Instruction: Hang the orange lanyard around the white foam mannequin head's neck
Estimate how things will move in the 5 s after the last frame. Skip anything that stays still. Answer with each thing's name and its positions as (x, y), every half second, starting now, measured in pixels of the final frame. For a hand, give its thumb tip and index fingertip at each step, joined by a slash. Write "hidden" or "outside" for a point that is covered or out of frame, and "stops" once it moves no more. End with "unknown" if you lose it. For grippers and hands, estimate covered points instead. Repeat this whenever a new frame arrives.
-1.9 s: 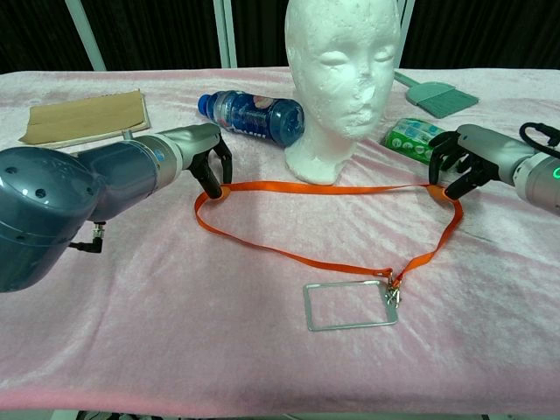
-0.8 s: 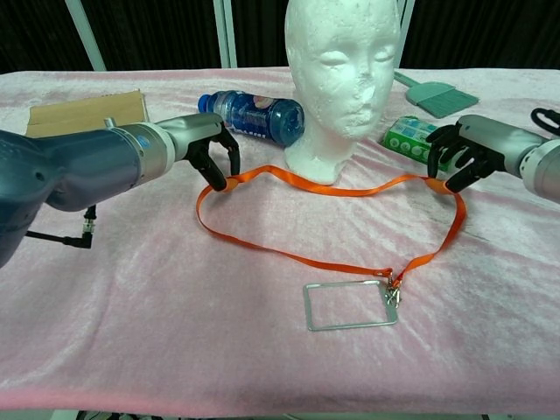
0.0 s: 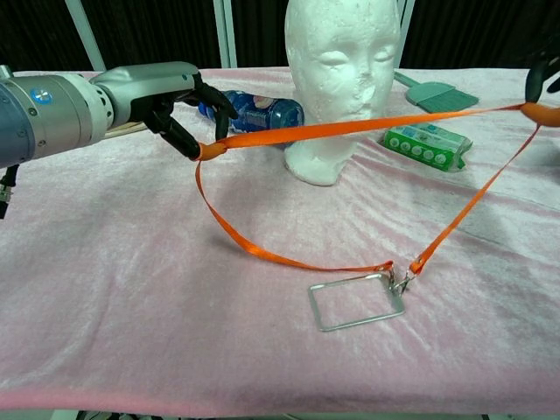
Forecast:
orange lanyard with badge holder: (359, 199) (389, 114) (372, 89) (360, 65) (350, 49) (338, 57) (318, 69) (311, 81) (307, 94) (307, 124) (308, 141)
left robot hand: (224, 147)/(220, 140) (250, 81)/(244, 73) outside outside outside outside outside (194, 13)/(188, 8) (195, 30)/(189, 24) (203, 51)/(195, 20) (205, 61)/(196, 11)
right robot hand: (522, 108)/(530, 102) outside outside outside outside outside outside outside outside (396, 4)/(385, 0) outside

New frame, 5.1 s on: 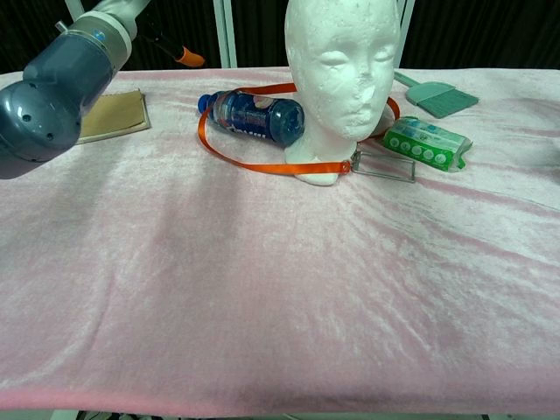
left robot hand: (204, 62)/(196, 10) (167, 14)/(162, 0) outside outside outside outside outside outside outside outside outside
right robot hand: outside outside outside outside (472, 178)/(444, 153) (437, 186)/(413, 164) (429, 187)/(407, 168) (429, 188)/(408, 175) (427, 193)/(407, 180) (420, 193)/(401, 180) (416, 194)/(398, 182)

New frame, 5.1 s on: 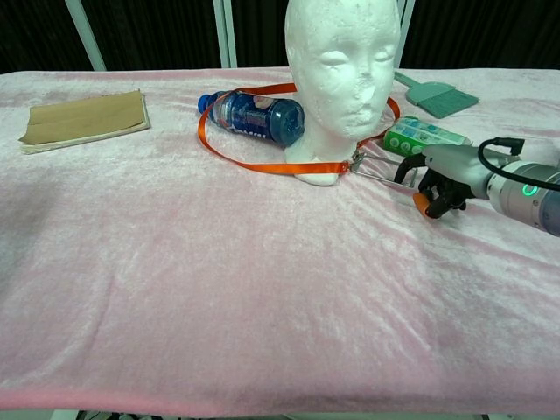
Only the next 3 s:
orange lanyard with badge holder: (309, 142) (310, 144) (311, 146) (316, 153) (322, 163) stops
right robot hand: (416, 194)/(397, 183) (423, 199)/(404, 192) (425, 208)/(406, 200) (424, 217)/(410, 218) (423, 223)/(421, 239) (449, 209)/(438, 204) (483, 186)/(458, 149)

